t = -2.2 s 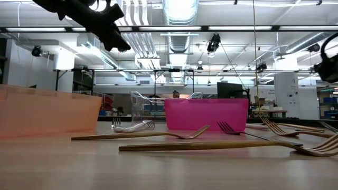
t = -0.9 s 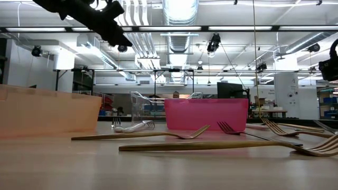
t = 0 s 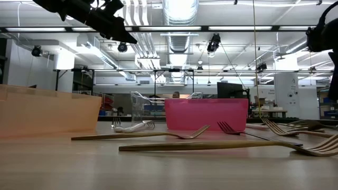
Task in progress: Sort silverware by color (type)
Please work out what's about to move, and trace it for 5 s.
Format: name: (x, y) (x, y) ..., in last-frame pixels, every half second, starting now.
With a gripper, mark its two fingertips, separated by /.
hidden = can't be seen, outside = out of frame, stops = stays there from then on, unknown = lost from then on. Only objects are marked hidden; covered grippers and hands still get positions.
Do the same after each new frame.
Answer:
white-handled silver fork: (329, 126) (329, 126) (329, 126) (329, 126) (329, 126) (329, 126) (322, 94) (281, 54) (237, 51) (217, 60) (212, 74)
robot's right gripper: (336, 99)/(336, 99) (330, 108)/(330, 108) outside outside outside outside (336, 96)/(336, 96) (270, 52)/(271, 53) (230, 55)/(230, 56) (209, 61)/(210, 63) (209, 79)/(210, 81)

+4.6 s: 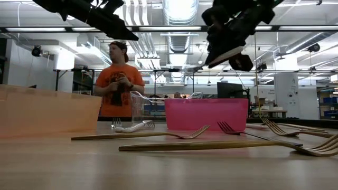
white-handled silver fork: (213, 61) (212, 77) (211, 89) (210, 93) (210, 95) (210, 96) (211, 97) (211, 98) hidden hidden hidden
robot's left gripper: (138, 39)/(138, 39) (137, 40)/(137, 40) (137, 40)/(137, 40) (137, 39)/(137, 39) (137, 39)/(137, 39) (137, 39)/(137, 39) (137, 39)/(137, 39) (137, 39)/(137, 39) (137, 39)/(137, 39) (136, 42)/(136, 42) (136, 52)/(136, 52)
robot's right gripper: (208, 65)/(209, 66) (208, 82)/(210, 83) (207, 93)/(210, 95) (206, 97)/(208, 99) (206, 98)/(209, 100) (206, 99)/(209, 101) (206, 99)/(209, 101) (205, 99)/(210, 102) (201, 95)/(209, 100) (196, 79)/(198, 83) (180, 54)/(181, 55)

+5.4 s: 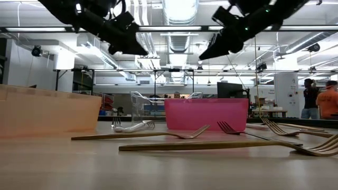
robot's left gripper: (147, 54)/(147, 54) (171, 57)/(171, 57) (162, 78)/(162, 78) (168, 71)/(168, 71) (161, 72)/(161, 72) (145, 75)/(145, 75) (137, 76)/(137, 76) (135, 79)/(135, 79) (127, 86)/(127, 86) (119, 110)/(119, 110) (118, 114)/(118, 116)
robot's right gripper: (200, 58)/(200, 57) (212, 54)/(212, 53) (212, 56)/(212, 56) (209, 49)/(209, 49) (209, 47)/(209, 48) (216, 60)/(218, 59) (218, 62)/(219, 61) (217, 58)/(218, 57) stops

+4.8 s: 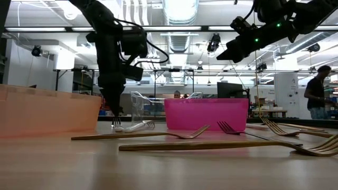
white-handled silver fork: (117, 127) (117, 127) (117, 127) (118, 127) (119, 127) (119, 127) (119, 122) (118, 116) (119, 112) (122, 110) (125, 107)
robot's left gripper: (116, 114)/(116, 116) (119, 114)/(120, 116) (118, 116)/(118, 117) (117, 120)/(117, 122) (117, 121)/(117, 122) (118, 121)/(118, 121) (118, 115)/(118, 115) (119, 104)/(119, 104) (127, 89)/(127, 89) (127, 88)/(127, 88) (131, 84)/(131, 84)
robot's right gripper: (217, 58)/(218, 57) (217, 58)/(218, 57) (217, 58)/(218, 57) (217, 58)/(218, 58) (217, 58)/(218, 58) (217, 59)/(218, 58) (217, 59)/(218, 58) (217, 59)/(218, 58) (217, 59)/(218, 58) (205, 39)/(205, 40) (172, 47)/(172, 49)

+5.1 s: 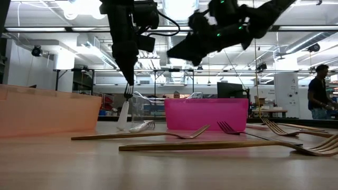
white-handled silver fork: (126, 107) (126, 107) (127, 106) (128, 106) (125, 105) (126, 105) (127, 100) (145, 68) (165, 50) (173, 48) (172, 44)
robot's left gripper: (131, 85)/(131, 85) (131, 85)/(131, 85) (132, 84)/(132, 84) (134, 83)/(134, 83) (135, 82)/(135, 82) (135, 82)/(135, 82) (140, 65)/(140, 65) (137, 30)/(137, 28) (145, 30)/(145, 27) (163, 42)/(163, 37) (176, 54)/(177, 52)
robot's right gripper: (166, 54)/(166, 56) (143, 84)/(144, 85) (142, 89)/(143, 90) (139, 92)/(141, 93) (130, 95)/(133, 96) (129, 91)/(130, 92) (130, 80)/(130, 81) (148, 49)/(148, 49) (166, 32)/(166, 32) (169, 25)/(169, 25) (168, 23)/(168, 23)

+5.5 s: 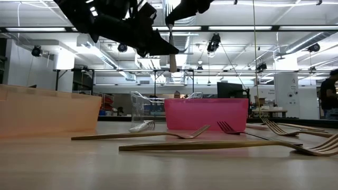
white-handled silver fork: (172, 40) (172, 33) (167, 23) (165, 14) (167, 14) (169, 14) (170, 14) (170, 14) (173, 16) (185, 30) (194, 55)
robot's left gripper: (177, 52)/(177, 52) (178, 45)/(178, 45) (172, 33)/(172, 33) (169, 26)/(170, 26) (170, 25)/(171, 25) (171, 25)/(171, 25) (174, 22)/(174, 22) (173, 23)/(175, 22) (171, 27)/(176, 24) (151, 32)/(155, 31) (134, 18)/(138, 17)
robot's right gripper: (167, 21)/(167, 21) (165, 15)/(167, 15) outside outside (165, 9)/(171, 10) (163, 8)/(169, 9) (162, 10)/(167, 11) (164, 10)/(165, 10) (167, 10)/(167, 10) (180, 29)/(180, 30) (186, 61)/(186, 61)

